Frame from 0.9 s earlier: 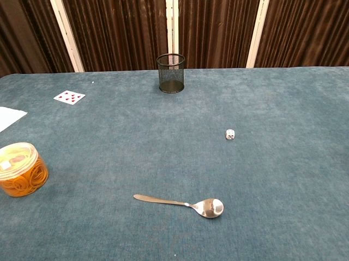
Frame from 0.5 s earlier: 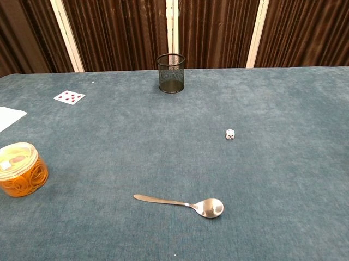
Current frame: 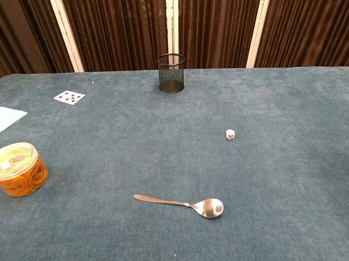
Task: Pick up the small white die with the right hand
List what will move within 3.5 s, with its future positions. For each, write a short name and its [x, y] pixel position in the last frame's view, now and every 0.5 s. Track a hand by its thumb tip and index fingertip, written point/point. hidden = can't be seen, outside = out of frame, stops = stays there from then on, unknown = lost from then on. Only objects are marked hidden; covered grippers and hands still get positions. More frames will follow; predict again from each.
small white die: [230, 134] [230, 134] [230, 134] [230, 134] [229, 133] [228, 133] [227, 119] [229, 77]
right robot hand with orange fingertips: outside [274, 130]/[262, 101] [249, 136]/[243, 115] [235, 139]/[232, 125] [229, 138]/[227, 128] [228, 136]/[226, 128] [226, 121]/[226, 113] [228, 81]/[228, 70]

